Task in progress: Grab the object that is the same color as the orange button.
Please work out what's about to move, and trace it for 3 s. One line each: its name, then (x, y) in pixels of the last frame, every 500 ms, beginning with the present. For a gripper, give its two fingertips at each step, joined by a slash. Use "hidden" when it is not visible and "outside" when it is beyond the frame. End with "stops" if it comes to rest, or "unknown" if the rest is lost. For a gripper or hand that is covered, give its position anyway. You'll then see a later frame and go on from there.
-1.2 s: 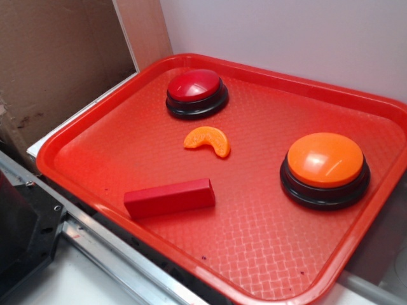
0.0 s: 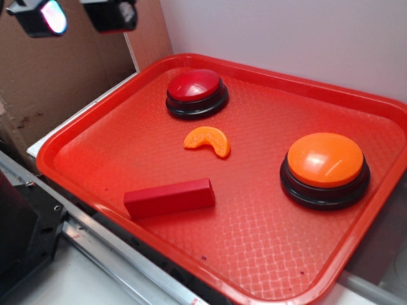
orange toy fruit slice: (207, 140) (207, 140) (207, 140) (207, 140) (209, 140) (213, 138) (196, 120)
robot's right gripper: (66, 33)/(122, 26) (141, 82)/(196, 61) (188, 128)/(234, 104) (204, 153)/(247, 131) (211, 150)/(242, 134) (214, 147)/(238, 136) (192, 122)/(219, 115)

